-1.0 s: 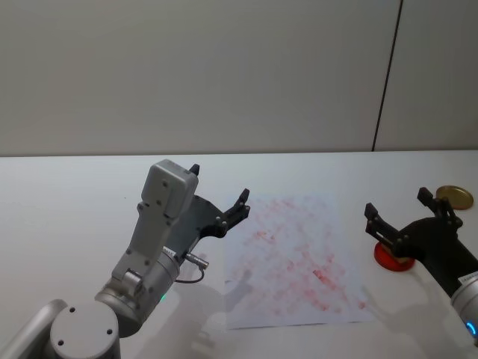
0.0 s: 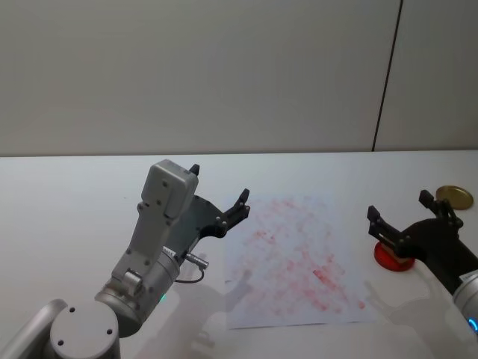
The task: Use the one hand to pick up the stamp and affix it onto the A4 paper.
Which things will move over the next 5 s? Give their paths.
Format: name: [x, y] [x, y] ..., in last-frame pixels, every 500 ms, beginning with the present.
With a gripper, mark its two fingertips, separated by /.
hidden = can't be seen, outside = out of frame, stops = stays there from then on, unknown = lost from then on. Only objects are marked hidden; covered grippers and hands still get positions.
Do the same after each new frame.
wooden block stamp: [397, 245] [397, 245] [397, 245] [397, 245] [397, 245] [395, 244] [390, 233] [359, 229] [340, 240] [336, 251] [335, 255]
robot's right gripper: [364, 220]/[411, 204] [370, 229]/[414, 212] [375, 241]/[416, 225] [375, 252]/[415, 236] [375, 257]/[408, 243] [385, 255]/[398, 249] [384, 245]/[393, 241] [350, 239]/[358, 234] [331, 252]/[339, 247] [328, 265]/[336, 260] [329, 269]/[337, 264]

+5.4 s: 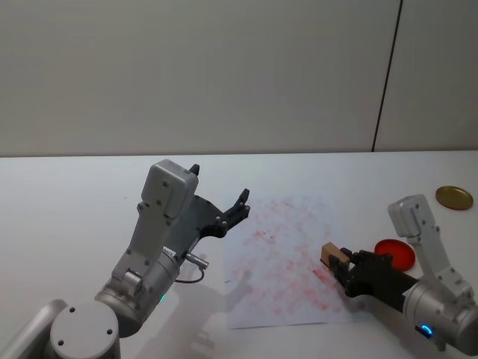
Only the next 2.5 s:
wooden block stamp: [335, 257] [346, 229] [360, 208] [384, 218] [396, 229] [401, 239]
robot's right gripper: [329, 270]/[337, 265] [332, 242]/[340, 237] [356, 216]/[365, 212] [379, 227]/[388, 222] [388, 241]/[397, 237] [391, 251]/[400, 246]

